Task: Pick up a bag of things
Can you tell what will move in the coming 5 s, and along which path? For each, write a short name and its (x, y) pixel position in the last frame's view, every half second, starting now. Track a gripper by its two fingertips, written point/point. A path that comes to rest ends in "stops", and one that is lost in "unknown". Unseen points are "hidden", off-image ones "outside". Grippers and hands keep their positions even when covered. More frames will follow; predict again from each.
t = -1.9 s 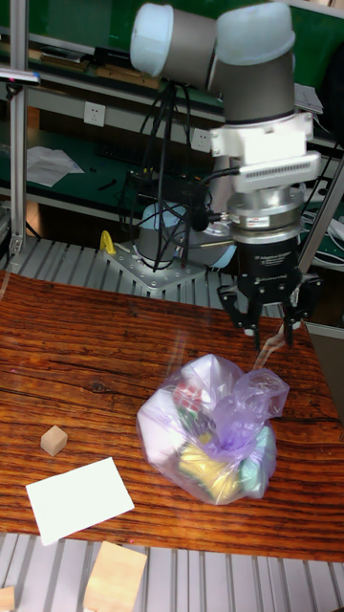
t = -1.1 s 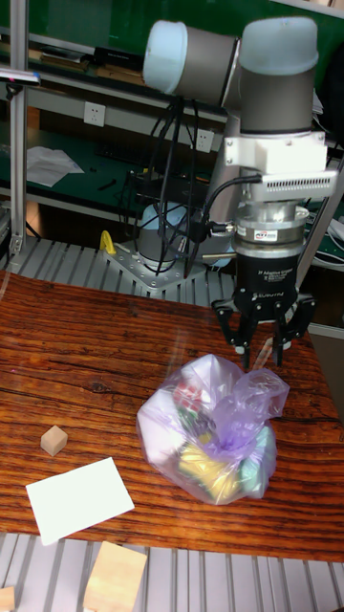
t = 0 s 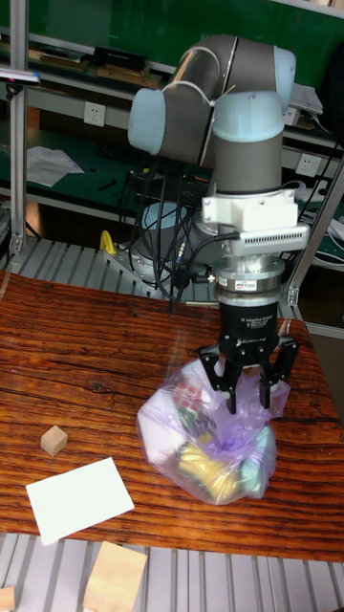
black two-finger gripper: (233, 413)/(266, 408) (220, 421)/(253, 416) (208, 425)/(240, 420) (204, 415)/(237, 410) (213, 417)/(246, 414) (219, 419)/(252, 416) (223, 422)/(257, 419) (227, 423)/(260, 420) (231, 425)/(264, 421) (234, 426)/(267, 421) (232, 424)/(265, 419)

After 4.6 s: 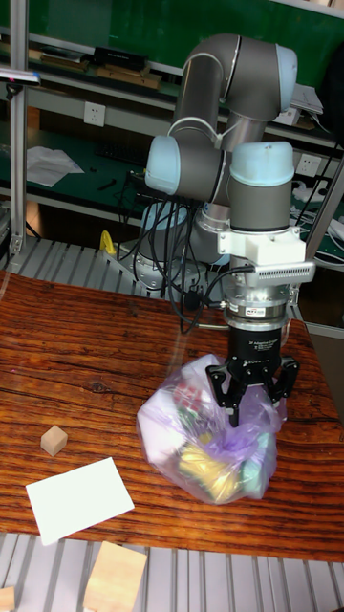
purple plastic bag of items: (211, 430) (211, 430) (211, 430) (211, 430) (211, 430) (210, 431) (211, 430) (214, 424) (232, 412) (252, 400) (267, 386)
black two-finger gripper: (235, 426)/(268, 421) (231, 423)/(264, 418) (227, 420)/(261, 416) (224, 421)/(257, 417) (218, 437)/(251, 433) (221, 449)/(246, 445) (229, 442)/(247, 440) (247, 415)/(256, 414) (268, 386)/(275, 385) (290, 357)/(296, 355) (300, 333)/(307, 331)

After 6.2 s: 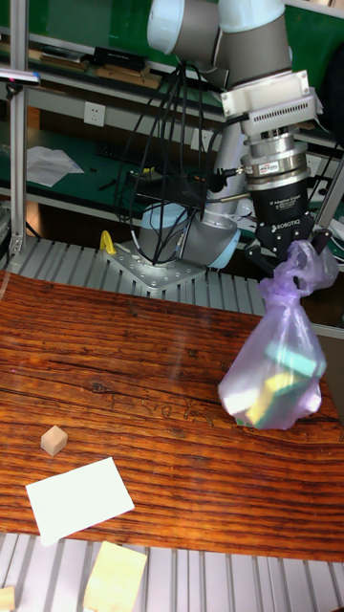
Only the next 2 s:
purple plastic bag of items: (279, 350) (266, 350) (254, 350) (246, 350) (246, 350)
black two-finger gripper: (286, 294)/(293, 293) (274, 295)/(281, 294) (262, 296)/(269, 295) (254, 297)/(261, 296) (253, 297)/(260, 296)

